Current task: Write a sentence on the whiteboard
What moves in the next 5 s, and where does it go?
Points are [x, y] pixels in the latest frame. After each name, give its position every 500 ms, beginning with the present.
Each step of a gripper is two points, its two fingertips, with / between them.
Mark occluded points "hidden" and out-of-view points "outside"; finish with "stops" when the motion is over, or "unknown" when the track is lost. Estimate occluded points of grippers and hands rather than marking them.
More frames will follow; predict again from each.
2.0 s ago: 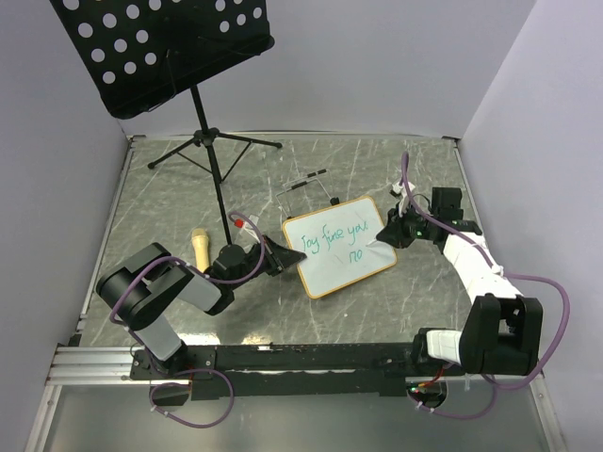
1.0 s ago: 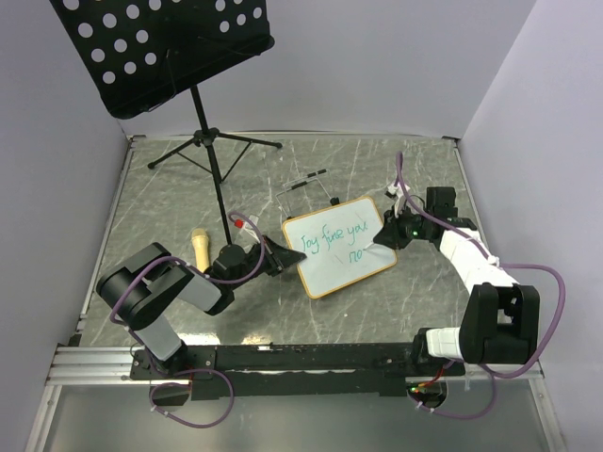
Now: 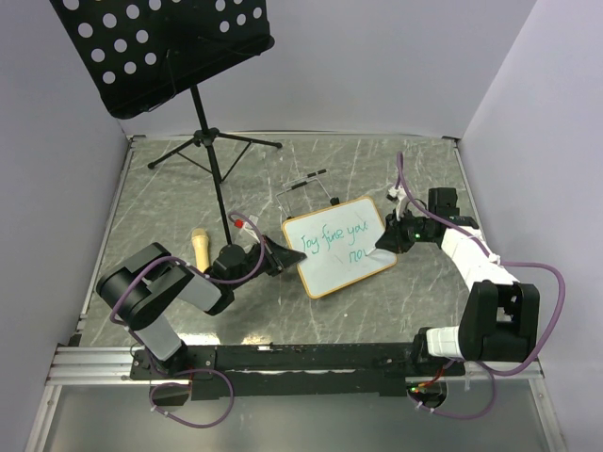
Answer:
yellow-framed whiteboard: [339, 247] [339, 247] [339, 247] [339, 247] [339, 247] [339, 247] [339, 247] [339, 247] [339, 247] [338, 227] [333, 201]
white marker pen: [383, 243] [384, 235] [385, 237] [388, 241] [387, 232] [391, 230] [393, 237] [393, 239] [397, 235] [405, 232] [410, 232]
robot's left gripper: [305, 255]/[305, 255] [305, 255]/[305, 255] [305, 255]/[305, 255] [305, 255]/[305, 255] [305, 255]/[305, 255] [305, 255]/[305, 255] [305, 255]/[305, 255] [305, 255]/[305, 255] [305, 255]/[305, 255] [309, 242]/[309, 242] [299, 210]/[299, 211]
robot's right gripper: [376, 244]/[377, 243] [378, 237]/[379, 236] [378, 239]/[380, 237] [382, 243]/[383, 241] [380, 233]/[382, 232] [383, 228]/[385, 226] [386, 238]/[388, 237] [385, 240]/[387, 239] [390, 237]/[392, 236] [401, 232]/[402, 231] [406, 230]/[407, 229]

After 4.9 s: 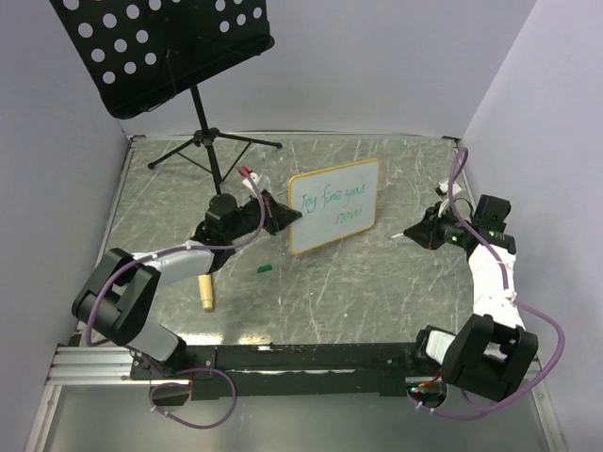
yellow-framed whiteboard: [334, 206] [328, 186] [316, 170] [311, 175] [307, 178] [307, 184] [306, 189] [305, 186] [301, 189] stops
robot's left gripper: [300, 213]/[301, 214] [294, 192]/[294, 192] [284, 177]/[284, 177] [277, 190]/[277, 190] [274, 195]/[274, 195] [274, 195]/[275, 195] [271, 197]/[271, 197] [269, 196]/[269, 196] [266, 203]/[267, 203] [262, 206]/[266, 208] [251, 201]/[265, 207]

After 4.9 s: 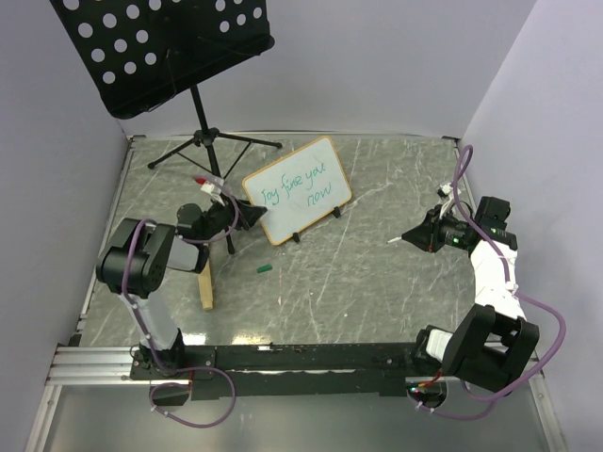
white marker pen: [408, 234] [408, 234] [408, 234] [407, 234] [406, 234] [399, 237] [380, 245] [373, 250] [378, 245] [382, 240] [384, 239]
robot's left gripper: [254, 203]/[266, 208] [236, 203]/[256, 208] [245, 223]/[268, 221] [252, 270]/[273, 275] [261, 265]/[271, 270] [267, 276]/[271, 277] [319, 273]/[320, 275] [348, 263]/[349, 265] [345, 263]/[346, 264] [319, 254]/[328, 264] [288, 242]/[311, 260]
robot's right gripper: [403, 234]/[404, 233] [403, 234]/[404, 233] [402, 233]/[404, 232] [402, 234]/[403, 233] [402, 234]/[403, 233] [401, 234]/[402, 233] [381, 241]/[381, 239] [369, 248]/[370, 246] [372, 244]/[373, 242] [380, 237]/[380, 236] [382, 236]/[383, 234]

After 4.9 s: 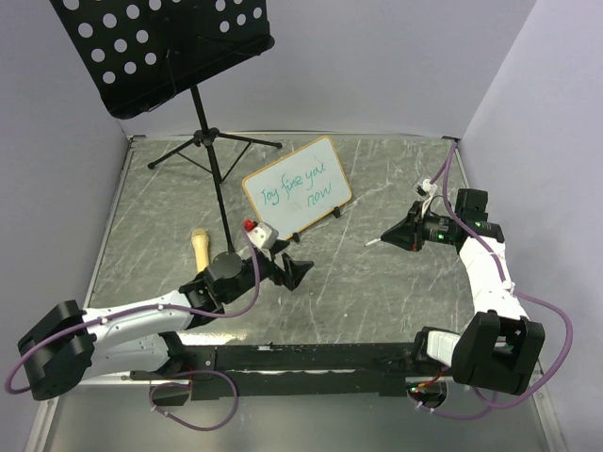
white marker pen: [384, 238] [383, 241] [376, 248] [373, 250] [369, 249] [344, 239] [322, 232] [313, 235] stops
robot's left gripper: [289, 243]/[312, 261] [293, 247]/[315, 266] [342, 238]/[356, 264] [362, 244]/[369, 266] [368, 257]/[368, 257] [341, 263]/[341, 264] [322, 249]/[322, 250] [315, 255]/[315, 255] stops
robot's right gripper: [382, 236]/[383, 234] [382, 236]/[383, 235] [374, 247]/[374, 246] [370, 249]/[370, 248] [368, 249]/[369, 248] [381, 244]/[394, 230] [476, 286]/[500, 271] [498, 334]/[512, 323] [512, 346]/[522, 337] [506, 346]/[516, 337] [506, 349]/[516, 340]

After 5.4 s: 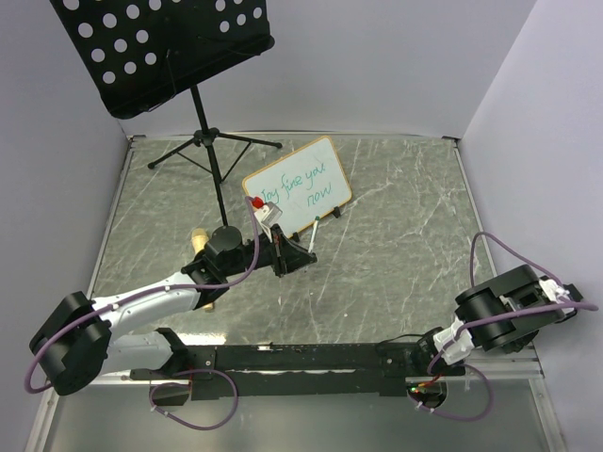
white marker pen: [314, 236] [314, 236] [314, 236] [314, 236] [314, 236] [310, 238] [297, 242] [303, 251] [329, 242] [339, 245] [325, 298]
green marker cap: hidden [521, 356] [522, 356] [523, 357] [523, 357] [505, 340] [440, 282] [380, 262] [362, 251] [361, 248] [373, 257]
robot's left gripper: [315, 257]/[315, 257] [316, 257]/[316, 257] [316, 257]/[316, 257] [316, 257]/[316, 257] [316, 257]/[316, 257] [316, 254]/[316, 255] [305, 253]/[305, 253] [316, 257]/[316, 256] [334, 251]/[334, 251] [344, 255]/[345, 255] [327, 308]/[327, 308]
robot's right gripper: [507, 351]/[514, 344] [508, 348]/[511, 345] [504, 352]/[512, 343] [515, 354]/[522, 346] [516, 354]/[520, 350] [507, 344]/[508, 342] [433, 273]/[434, 271] [370, 260]/[370, 259] [360, 245]/[360, 243] [363, 243]/[364, 240] [370, 254]/[371, 253]

